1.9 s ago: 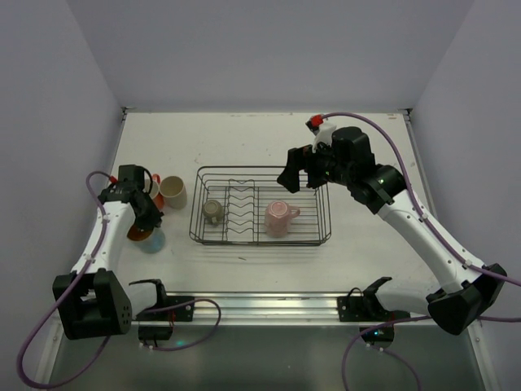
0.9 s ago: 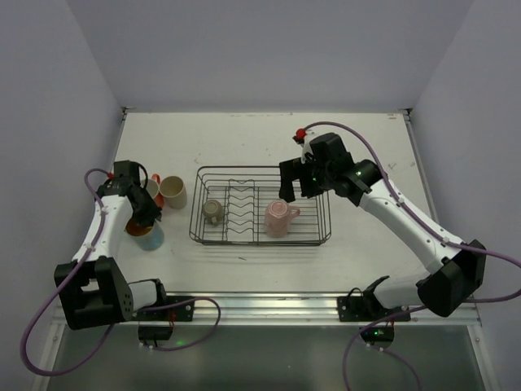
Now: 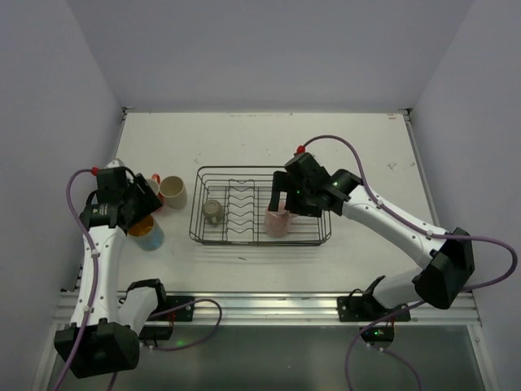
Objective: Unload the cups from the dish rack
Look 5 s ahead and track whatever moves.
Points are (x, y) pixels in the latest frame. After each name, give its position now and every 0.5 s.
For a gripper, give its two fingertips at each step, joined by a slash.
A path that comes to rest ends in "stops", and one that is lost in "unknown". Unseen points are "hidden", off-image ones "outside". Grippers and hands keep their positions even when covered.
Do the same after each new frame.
pink mug: (279, 218) (279, 218) (279, 218) (278, 218) (278, 218) (278, 218) (278, 215) (279, 211) (274, 202) (270, 190) (267, 182)
robot's left gripper: (143, 214)/(160, 202) (144, 212)/(161, 200) (146, 211)/(163, 199) (147, 211)/(164, 199) (147, 211)/(164, 199) (148, 211)/(165, 199) (155, 208)/(171, 197) (166, 200)/(180, 192) (200, 203)/(208, 198) (229, 201)/(229, 198) (236, 202)/(233, 200)
robot's right gripper: (270, 208)/(299, 212) (266, 204)/(294, 214) (266, 207)/(294, 217) (264, 206)/(291, 216) (266, 208)/(291, 216) (266, 208)/(290, 215) (267, 204)/(292, 208) (267, 204)/(292, 205) (266, 197)/(291, 196) (261, 180)/(286, 181) (261, 171)/(285, 172)

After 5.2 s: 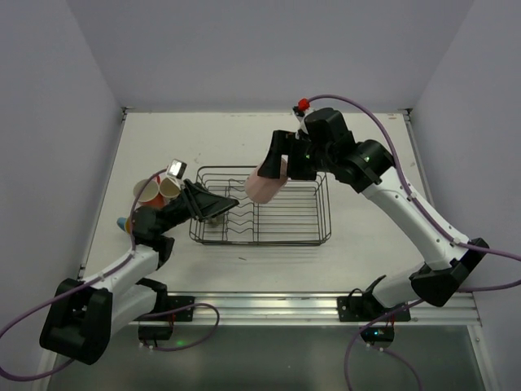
pink mug: (266, 181) (263, 179) (261, 179) (260, 182) (258, 182) (258, 180) (258, 180) (256, 177) (253, 173) (264, 190) (206, 153)
robot's left gripper: (237, 200)/(234, 199) (242, 197)/(238, 196) (251, 187)/(245, 184) (251, 185)/(245, 180) (251, 182)/(244, 177) (250, 184)/(244, 179) (250, 184)/(246, 181) (249, 182)/(248, 181) (248, 176)/(247, 176) (257, 190)/(257, 189) (212, 156)/(212, 155)
robot's right gripper: (260, 171)/(284, 173) (258, 168)/(281, 170) (255, 170)/(275, 171) (262, 174)/(276, 176) (262, 174)/(272, 174) (263, 174)/(273, 173) (263, 173)/(273, 171) (261, 172)/(271, 169) (261, 167)/(272, 164) (267, 168)/(283, 164) (293, 164)/(315, 160)

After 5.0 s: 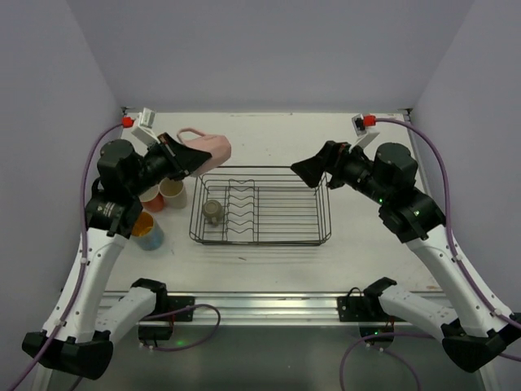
pink mug: (205, 152) (160, 167) (140, 178) (138, 182) (139, 182) stops
robot's left gripper: (209, 154)/(210, 154) (161, 173)/(163, 172) (150, 178)/(152, 177) (141, 176)/(143, 176) (146, 178)/(147, 177) (152, 179)/(153, 179) (153, 179)/(155, 179) (153, 180)/(154, 179) (153, 184)/(155, 183) (150, 185)/(157, 182) (146, 186)/(158, 181)
robot's right gripper: (293, 165)/(316, 161) (294, 172)/(318, 167) (293, 179)/(317, 172) (292, 183)/(315, 176) stops

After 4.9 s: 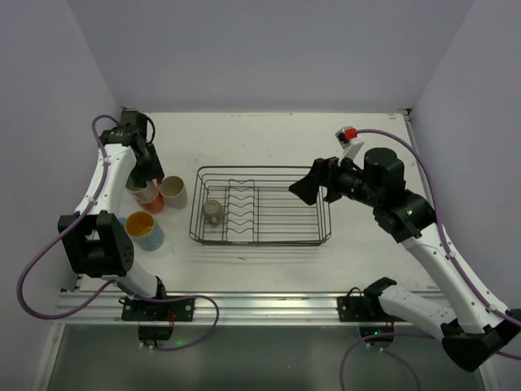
robot's left gripper: (148, 186)/(159, 182) (139, 171)/(153, 165) (178, 158)/(194, 153) (141, 164)/(162, 156) (126, 168)/(148, 158) (133, 170)/(154, 160) (134, 170)/(156, 161) stops
robot's right gripper: (291, 187)/(313, 179) (290, 187)/(313, 179) (278, 193)/(301, 186) (224, 200)/(248, 186) (208, 212)/(227, 195) (201, 214)/(216, 198) (204, 211)/(217, 196) (204, 214)/(217, 199) stops

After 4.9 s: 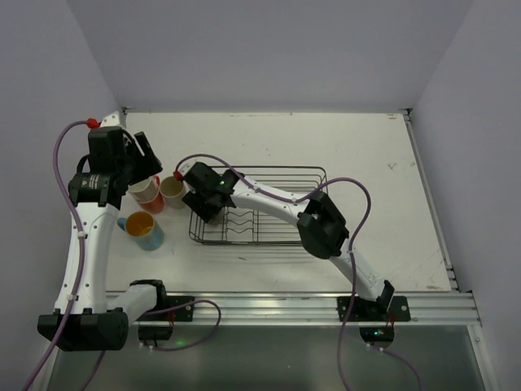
small grey-green cup: (213, 212) (216, 202) (230, 189) (254, 185) (251, 196) (249, 196) (242, 198) (239, 199) (237, 198) (231, 191) (208, 176)
robot's left gripper: (138, 171)/(159, 162) (138, 170)/(159, 161) (149, 164)/(168, 157) (205, 169)/(211, 167) (232, 188)/(229, 185) (233, 191)/(230, 186) (233, 192)/(229, 187) (233, 191)/(229, 185) (233, 190)/(233, 189) (234, 187)/(234, 187) (219, 170)/(219, 170)
robot's right gripper: (206, 215)/(218, 201) (205, 205)/(218, 191) (224, 186)/(241, 174) (252, 186)/(266, 175) (249, 201)/(257, 186) (248, 201)/(254, 184) (241, 203)/(245, 186) (237, 205)/(240, 188) (236, 204)/(239, 187) (235, 201)/(242, 181) (254, 187)/(272, 168)

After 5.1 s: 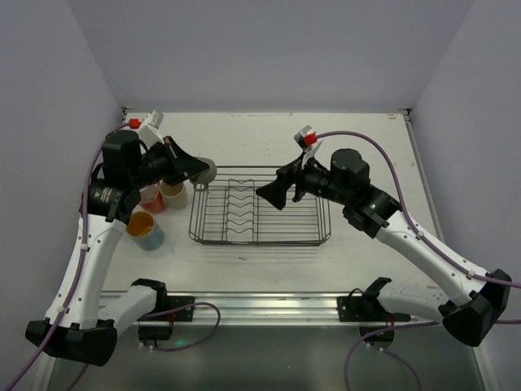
small grey-green cup: (202, 172) (171, 196) (163, 222) (166, 223) (168, 226) (170, 228) (170, 230) (172, 232) stops
robot's left gripper: (207, 165)/(207, 165) (176, 191)/(177, 191) (172, 215)/(172, 215) (175, 217)/(175, 217) (177, 219)/(177, 219) (181, 222)/(181, 222) (180, 224)/(180, 224) (182, 225)/(182, 225) stops
robot's right gripper: (257, 190)/(275, 172) (259, 195)/(279, 178) (260, 199)/(280, 182) (261, 202)/(280, 186) (261, 203)/(280, 186) (261, 204)/(281, 188) (262, 206)/(281, 190) (262, 208)/(282, 192) stops

